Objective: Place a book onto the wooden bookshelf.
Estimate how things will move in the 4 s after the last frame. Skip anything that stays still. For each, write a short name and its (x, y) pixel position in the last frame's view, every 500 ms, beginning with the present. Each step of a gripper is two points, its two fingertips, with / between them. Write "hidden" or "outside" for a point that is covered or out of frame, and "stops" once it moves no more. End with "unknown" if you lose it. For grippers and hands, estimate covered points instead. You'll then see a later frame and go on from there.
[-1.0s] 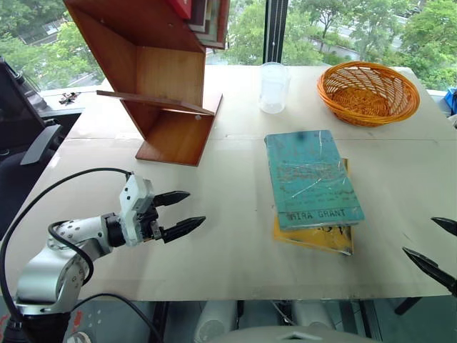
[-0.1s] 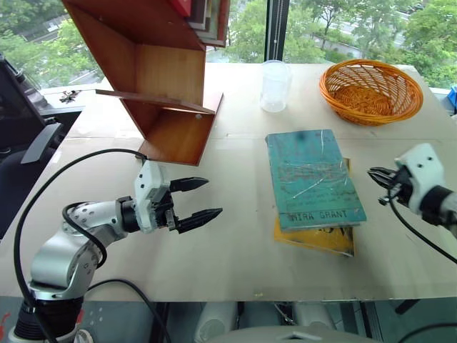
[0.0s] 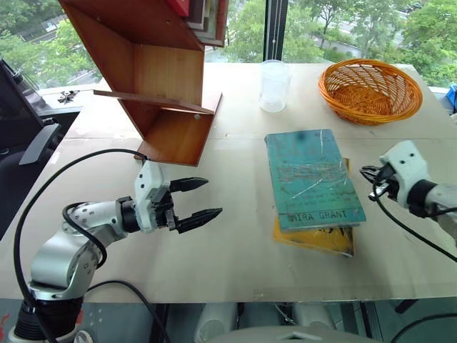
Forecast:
teal paperback book: (311, 179) (304, 178) (294, 178) (301, 135) (307, 92) (293, 42) (237, 62) (181, 83) (148, 95)
left gripper: (209, 181)/(223, 209) (221, 185)/(228, 199) (241, 177)/(243, 179) (246, 143)/(244, 145) (251, 108)/(246, 111) (243, 60)/(235, 65) (207, 61)/(205, 78) (171, 62)/(175, 91) (187, 99)/(193, 134)
right gripper: (362, 167)/(359, 170) (365, 182)/(353, 197) (368, 196)/(344, 232) (379, 191)/(353, 225) (389, 186)/(362, 218) (393, 177)/(366, 207) (377, 160)/(353, 194) (361, 142)/(340, 180) (351, 132)/(332, 172)

